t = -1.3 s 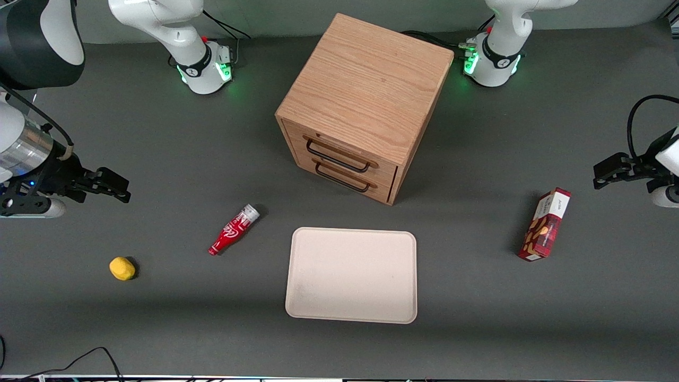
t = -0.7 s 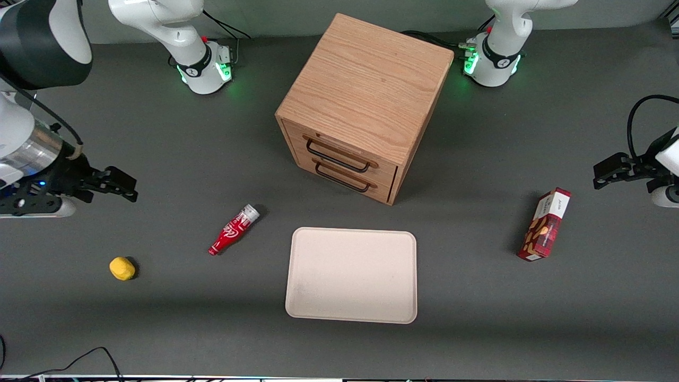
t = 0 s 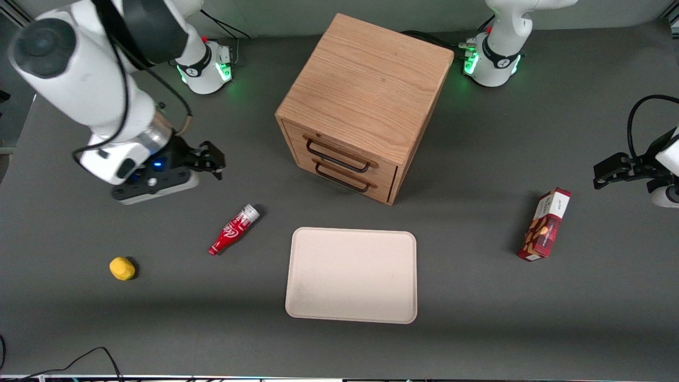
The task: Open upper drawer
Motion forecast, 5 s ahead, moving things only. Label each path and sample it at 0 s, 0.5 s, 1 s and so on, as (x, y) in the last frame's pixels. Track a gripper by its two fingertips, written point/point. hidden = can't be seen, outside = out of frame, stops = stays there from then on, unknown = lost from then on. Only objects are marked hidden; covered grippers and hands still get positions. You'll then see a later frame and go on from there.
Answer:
upper wooden drawer with black handle: (361, 115) (361, 115) (361, 115) (361, 115) (361, 115) (361, 115) (361, 115) (361, 115) (354, 126) (343, 146) (335, 160)
gripper: (180, 188)/(220, 176) (257, 182)/(291, 161) (297, 190)/(321, 161) (315, 188)/(334, 157) (318, 190)/(334, 158) (322, 186)/(336, 154) (322, 188)/(335, 156) (324, 191)/(337, 160) (314, 207)/(328, 177) (292, 231)/(310, 201) (272, 247)/(292, 217)

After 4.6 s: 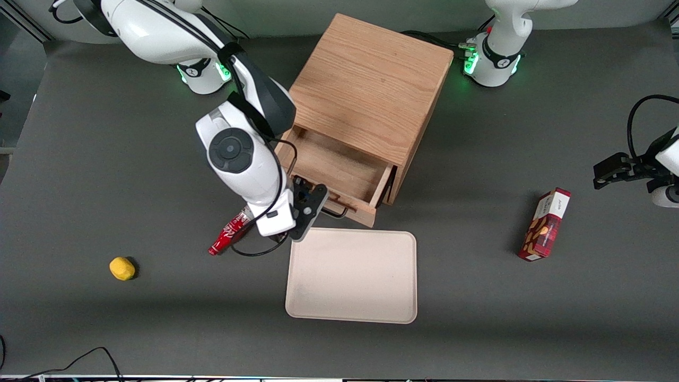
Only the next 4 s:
upper wooden drawer with black handle: (342, 149) (335, 161) (327, 174) (317, 186) (313, 191) (317, 187) (320, 186) (315, 193) (315, 193)
gripper: (289, 233)/(307, 203) (271, 249)/(292, 219) (259, 259)/(282, 229) (242, 270)/(267, 241) (236, 274)/(262, 246) (253, 265)/(282, 242) (264, 259)/(295, 239) (161, 250)/(200, 236) (44, 225)/(88, 222)

